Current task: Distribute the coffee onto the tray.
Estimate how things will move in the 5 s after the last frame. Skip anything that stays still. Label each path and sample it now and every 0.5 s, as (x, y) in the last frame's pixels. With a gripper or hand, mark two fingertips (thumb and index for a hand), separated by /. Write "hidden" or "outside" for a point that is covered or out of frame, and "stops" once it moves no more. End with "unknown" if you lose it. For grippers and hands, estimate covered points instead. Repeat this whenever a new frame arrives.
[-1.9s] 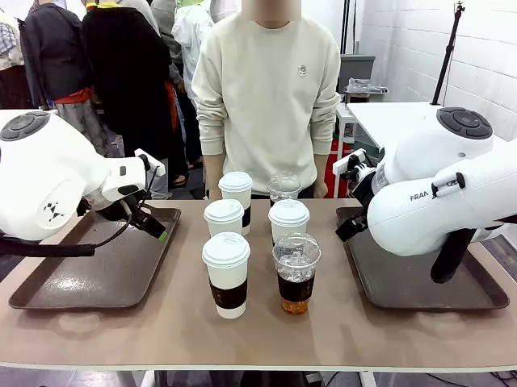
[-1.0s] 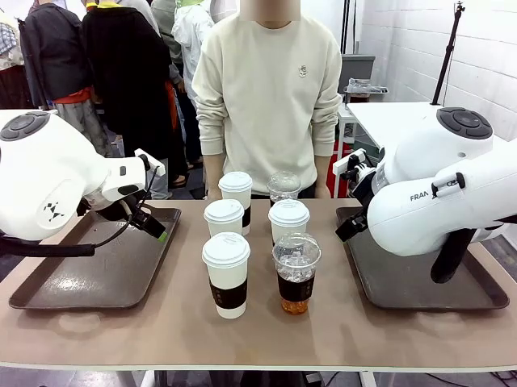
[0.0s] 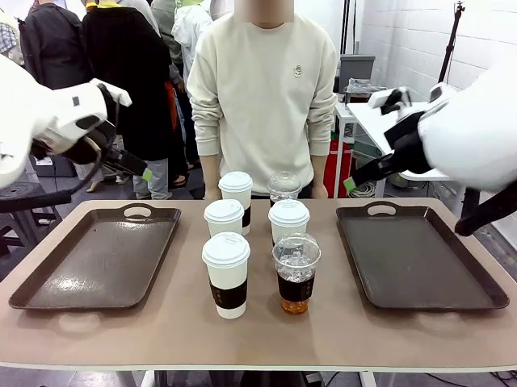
white lidded paper coffee cup: (237, 204) (237, 204) (237, 204) (237, 204) (234, 202) (199, 188) (133, 183) (102, 201) stops
left gripper: (150, 177)/(151, 174) (137, 164)/(139, 161) (135, 169)/(137, 167) stops
right gripper: (347, 187)/(345, 184) (373, 161)/(372, 158) (378, 163)/(376, 159) (381, 161)/(379, 158) (383, 158)/(381, 155) (380, 157)/(379, 153) (376, 161)/(374, 158) (370, 162)/(368, 159) (356, 173)/(358, 150) (349, 180)/(349, 157) (345, 182)/(345, 161)
hand on the left: (220, 205)/(214, 214) (217, 205)/(212, 214) (223, 202)/(217, 212) (244, 181)/(227, 190) (253, 167)/(231, 177) (214, 163)/(189, 172) (149, 166)/(113, 167) (117, 185)/(79, 184) (129, 182)/(87, 181) (174, 160)/(157, 156) (209, 178)/(199, 180)
hand on the right: (313, 200)/(317, 208) (312, 201)/(315, 209) (317, 200)/(320, 208) (319, 200)/(322, 208) (320, 200)/(323, 208) (320, 200)/(323, 208) (321, 200)/(324, 208) (322, 199)/(325, 207) (323, 199)/(326, 207) (327, 199)/(330, 207) (327, 201)/(330, 209)

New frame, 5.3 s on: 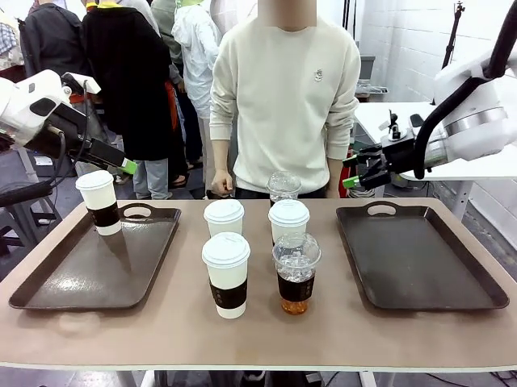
white lidded paper coffee cup: (228, 275) (228, 275) (228, 275) (228, 275) (224, 268) (221, 261) (194, 230) (151, 182) (95, 208) (86, 219) (78, 229)
right gripper: (343, 184)/(343, 163) (332, 195)/(330, 175) (330, 198)/(326, 179) (330, 199)/(326, 180) (318, 201)/(315, 183) (306, 203)/(304, 186) (299, 204)/(297, 188) (296, 205)/(292, 189) (291, 210)/(288, 193) (285, 212)/(284, 197) (280, 213)/(280, 201)
hand on the left: (230, 189)/(225, 194) (229, 200)/(224, 208) (220, 186)/(218, 196) (204, 190)/(187, 202) (215, 200)/(195, 217) (226, 210)/(204, 232) (208, 193)/(179, 209) (170, 158)/(132, 160) (114, 187)/(65, 192) (106, 198)/(57, 203) (98, 209)/(48, 213)
hand on the right: (326, 202)/(330, 210) (319, 199)/(322, 207) (316, 198)/(319, 206) (314, 198)/(317, 206) (314, 195)/(317, 202) (314, 193)/(317, 198) (314, 192)/(318, 197) stops

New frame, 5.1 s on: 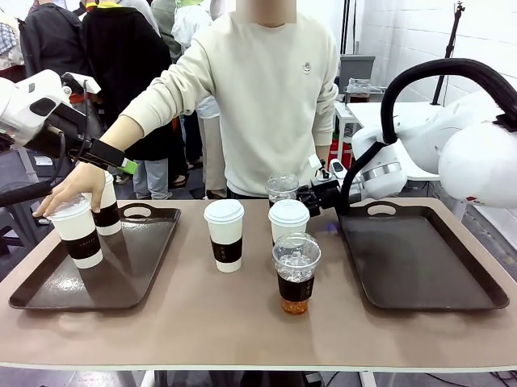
white lidded paper coffee cup: (225, 235) (225, 235) (225, 235) (225, 235) (225, 235) (225, 235) (225, 235) (225, 235) (225, 235) (225, 234) (194, 204)
clear plastic iced coffee cup: (283, 205) (286, 200) (311, 177) (346, 183) (376, 196) (373, 201) stops
right gripper: (279, 214)/(279, 202) (281, 207)/(282, 197) (305, 188)/(305, 178) (340, 196)/(340, 185) (370, 209)/(369, 199) (365, 213)/(365, 203) (362, 214)/(362, 203) (369, 218)/(375, 202) (380, 225)/(385, 209) (387, 229)/(393, 214) (387, 227)/(394, 212)
hand on the left: (96, 211)/(46, 215) (161, 176)/(136, 184) (247, 172)/(241, 182) (265, 175)/(263, 186) (265, 177)/(263, 189) (250, 188)/(246, 195) (235, 199)/(229, 206) (237, 185)/(229, 198) (245, 181)/(223, 189) (243, 194)/(218, 204) (212, 175)/(180, 183)
hand on the right: (317, 189)/(320, 197) (318, 191)/(321, 199) (323, 196)/(327, 204) (326, 198)/(329, 206) (326, 200)/(329, 208) (325, 199)/(328, 207) (320, 197)/(323, 205) stops

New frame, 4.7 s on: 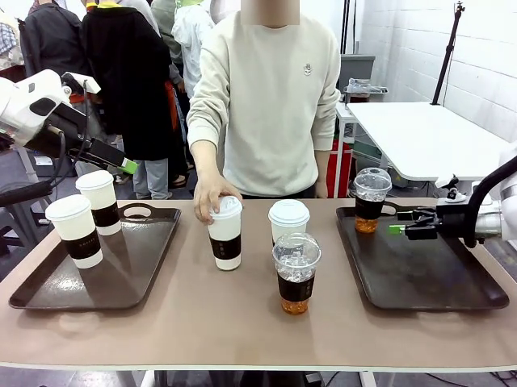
white lidded paper coffee cup: (225, 233) (174, 184) (152, 191) (141, 207) stops
white lidded paper coffee cup: (288, 235) (288, 235) (288, 235) (288, 235) (288, 235) (288, 235) (288, 235) (288, 235) (286, 232) (280, 222) (247, 205)
right gripper: (389, 230)/(397, 215) (385, 226)/(393, 211) (377, 224)/(383, 206) (370, 224)/(374, 204) (371, 227)/(370, 206) (371, 227)/(370, 206) (368, 231)/(362, 207) (372, 241)/(362, 215) (373, 247)/(362, 219) (369, 252)/(357, 224) (368, 254)/(356, 226)
hand on the left: (242, 200)/(217, 212) (193, 158)/(155, 163) (171, 168)/(132, 171) (176, 182)/(145, 185) (264, 159)/(260, 165) (269, 162)/(264, 168) (271, 161)/(265, 168) (276, 170)/(264, 178) (286, 176)/(267, 187) (286, 177)/(269, 195) (259, 167)/(237, 188)
hand on the right: (316, 196)/(319, 204) (317, 197)/(320, 205) (318, 196)/(321, 204) (320, 196)/(323, 204) (326, 198)/(329, 206) (326, 201)/(330, 209) (326, 200)/(329, 208) (319, 198)/(322, 206) stops

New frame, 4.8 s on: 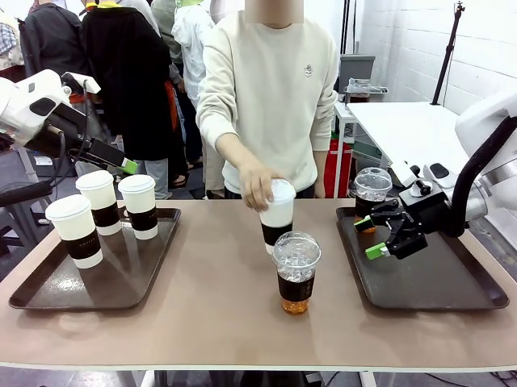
white lidded paper coffee cup: (276, 217) (203, 187) (165, 198) (136, 220) (119, 232) stops
right gripper: (367, 255)/(355, 227) (370, 253)/(358, 225) (361, 257)/(350, 229) (349, 264)/(340, 235) (341, 270)/(333, 241) (339, 274)/(331, 245) (332, 277)/(324, 248) (318, 288)/(311, 258) (311, 290)/(305, 260) (305, 293)/(298, 262) (296, 293)/(291, 266)
hand on the left: (285, 178)/(271, 201) (220, 150)/(188, 169) (184, 166)/(146, 181) (157, 192)/(115, 204) (176, 180)/(145, 190) (246, 148)/(236, 158) (257, 173)/(252, 181) (230, 189)/(224, 195) (225, 193)/(221, 200) (220, 202)/(214, 210) (214, 198)/(211, 205)
hand on the right: (314, 196)/(317, 204) (316, 198)/(319, 206) (317, 197)/(320, 205) (318, 195)/(321, 202) (321, 195)/(325, 203) (325, 199)/(329, 207) (326, 202)/(330, 210) (323, 200)/(326, 208) (317, 198)/(320, 206) (311, 198)/(314, 206) (304, 188)/(306, 196)

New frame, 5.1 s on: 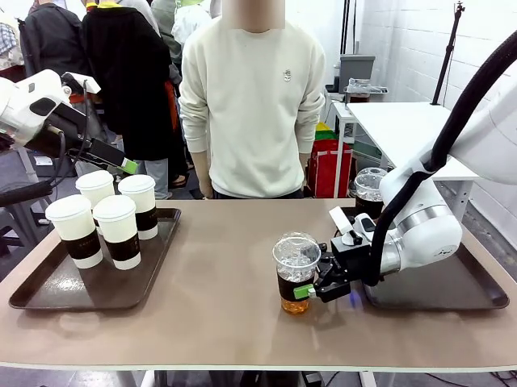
clear plastic iced coffee cup: (296, 273) (293, 271) (308, 258) (377, 227) (403, 216) (401, 220) (394, 226) (392, 229) stops
right gripper: (294, 293)/(289, 267) (288, 289)/(286, 272) (302, 277)/(300, 260) (368, 244)/(368, 228) (392, 231)/(391, 216) (390, 234)/(389, 220) (385, 240)/(384, 226) (382, 242)/(382, 228) stops

